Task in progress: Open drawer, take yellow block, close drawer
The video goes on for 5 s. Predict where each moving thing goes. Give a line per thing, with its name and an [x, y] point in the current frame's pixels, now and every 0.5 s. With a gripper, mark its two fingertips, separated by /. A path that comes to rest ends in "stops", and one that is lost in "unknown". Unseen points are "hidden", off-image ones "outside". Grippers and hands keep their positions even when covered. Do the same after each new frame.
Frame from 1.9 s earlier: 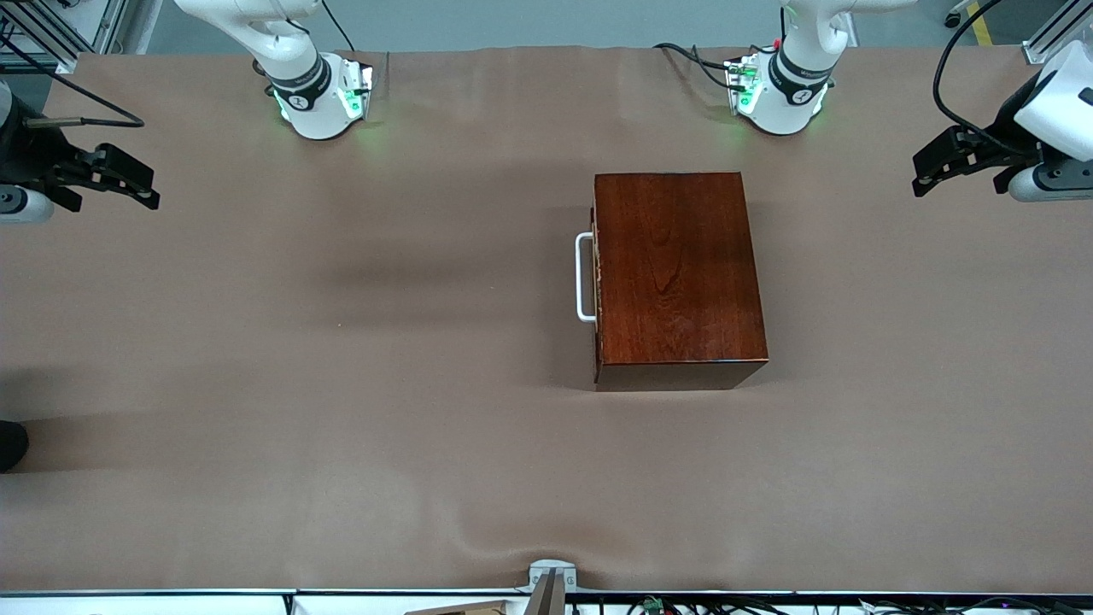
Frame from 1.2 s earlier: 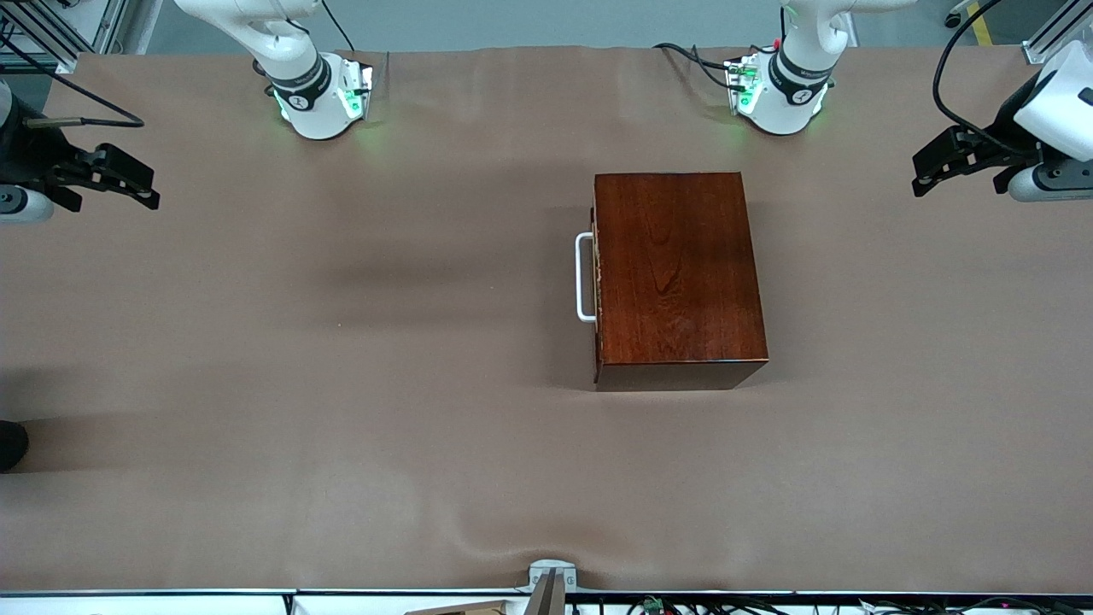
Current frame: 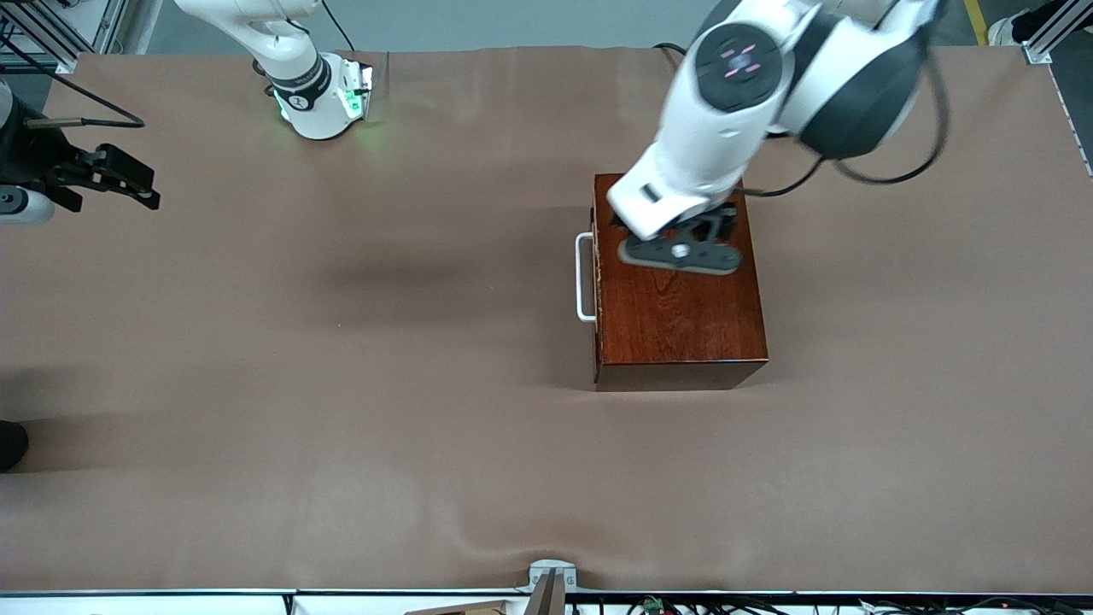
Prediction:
wooden drawer with white handle: [661, 280] [661, 280] [661, 280] [661, 280] [661, 280] [661, 280] [651, 280] [640, 280] [632, 280] [609, 280] [596, 280]
yellow block: hidden hidden hidden hidden hidden hidden hidden [605, 268] [596, 268] [577, 267] [562, 268]
robot's left gripper: [630, 235]/[693, 242] [556, 260]/[612, 260] [531, 272]/[581, 268] [537, 280]/[585, 274] [537, 281]/[584, 276] [533, 285]/[579, 278] [523, 290]/[569, 279] [512, 296]/[558, 282] [503, 298]/[549, 283] [481, 295]/[527, 281] [467, 297]/[514, 283]

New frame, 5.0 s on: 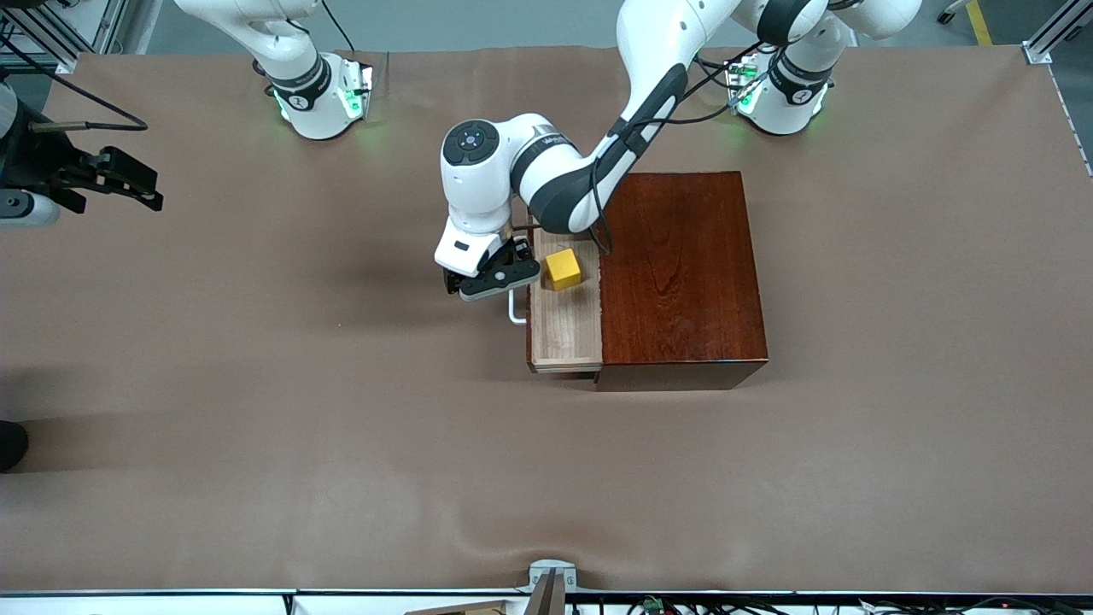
robot's left gripper: [467, 297]/[514, 283] [463, 295]/[509, 280] [532, 277]/[587, 253] [711, 274]/[777, 248] [852, 264]/[924, 246] [903, 229]/[976, 220] [926, 203]/[1003, 199] [929, 201]/[1005, 197] [932, 198]/[1008, 193] stops
robot's right gripper: [87, 206]/[158, 204] [80, 222]/[148, 222] [80, 233]/[146, 236] [101, 227]/[162, 242] [214, 224]/[264, 255] [332, 224]/[371, 265] [401, 222]/[435, 266] [443, 229]/[469, 276] [493, 229]/[514, 276] [536, 236]/[552, 282] [550, 239]/[566, 283]

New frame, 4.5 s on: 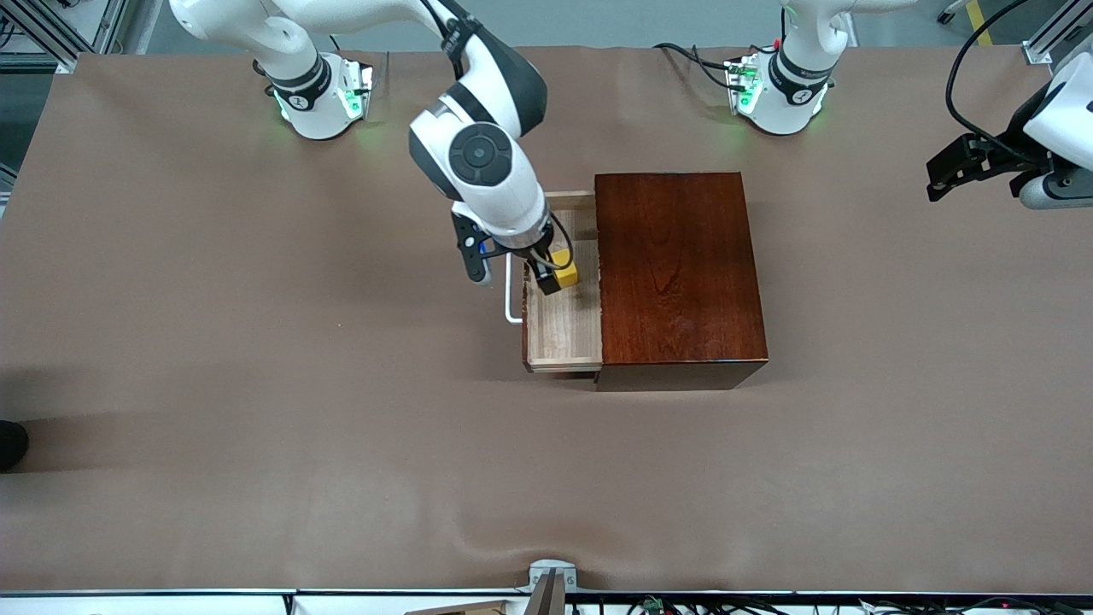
yellow block: [558, 268] [558, 269] [558, 271] [555, 273] [530, 282] [506, 290] [428, 306] [368, 313] [321, 315] [275, 316] [240, 325]
robot's left gripper: [933, 195]/[1009, 191] [935, 195]/[1011, 190] [935, 194]/[1011, 190] [934, 194]/[1011, 190] [934, 194]/[1011, 190] [932, 194]/[1008, 190] [929, 193]/[1005, 190] [926, 193]/[1002, 190] [921, 192]/[997, 190] [867, 190]/[942, 191] [698, 213]/[764, 203]
robot's right gripper: [536, 236]/[552, 282] [550, 239]/[566, 283] [556, 250]/[569, 285] [560, 258]/[569, 282] [542, 262]/[551, 289] [498, 268]/[509, 297] [417, 299]/[433, 326] [345, 295]/[367, 315] [311, 294]/[335, 309] [263, 306]/[287, 315] [213, 320]/[238, 324]

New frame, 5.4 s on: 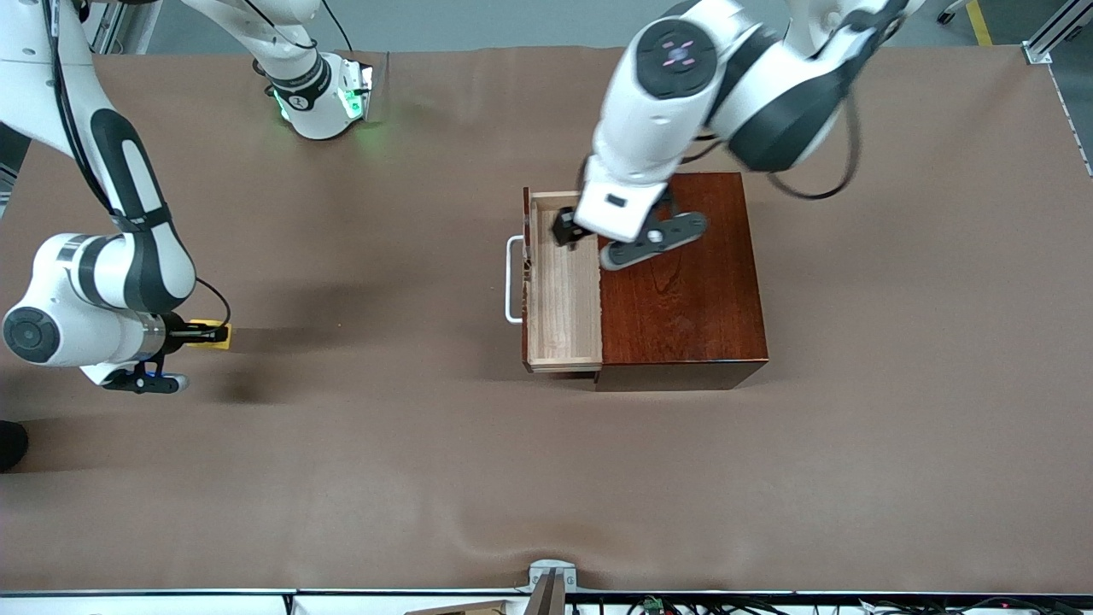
wooden drawer with white handle: [593, 280] [593, 280] [593, 280] [593, 280] [608, 280] [640, 280] [658, 280] stops
robot's left gripper: [567, 246]/[621, 224] [487, 280]/[528, 248] [454, 301]/[481, 265] [471, 314]/[491, 277] [493, 319]/[509, 279] [536, 325]/[549, 282] [556, 324]/[567, 279] [561, 323]/[571, 278] [551, 305]/[570, 257] [650, 284]/[685, 233] [767, 267]/[819, 224]
robot's right gripper: [195, 330]/[222, 332] [204, 331]/[230, 332] [201, 330]/[230, 332] [190, 327]/[234, 329] [176, 320]/[225, 321] [147, 294]/[203, 293] [105, 248]/[174, 244] [66, 215]/[143, 211] [46, 187]/[121, 185] stops

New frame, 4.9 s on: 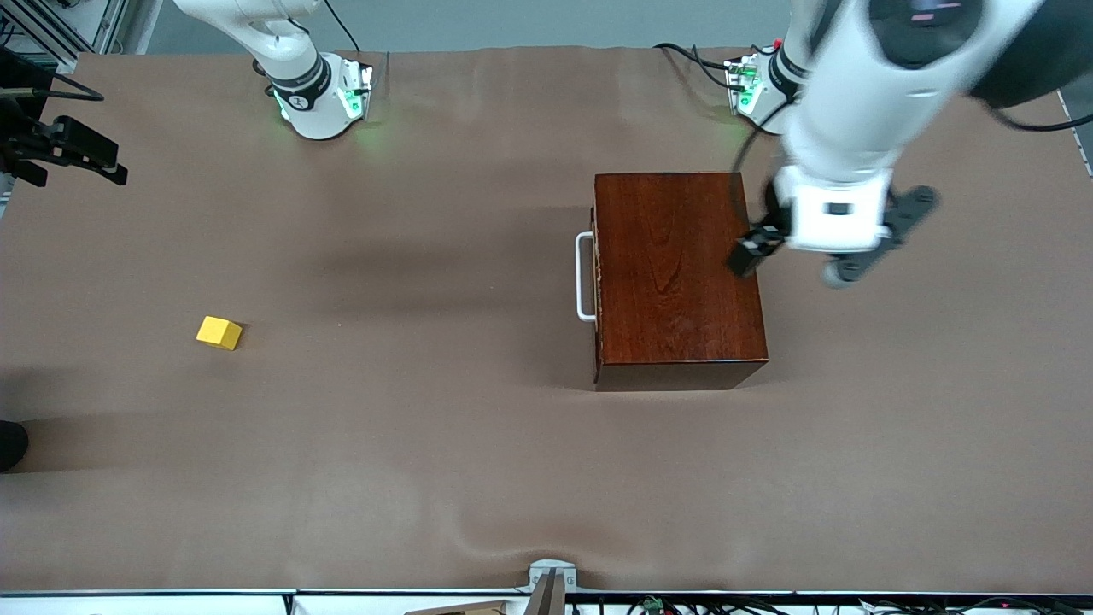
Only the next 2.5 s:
robot's left gripper: [748, 270]/[798, 225] [851, 240]/[915, 210] [908, 204]/[980, 194] [927, 168]/[1003, 165] stops

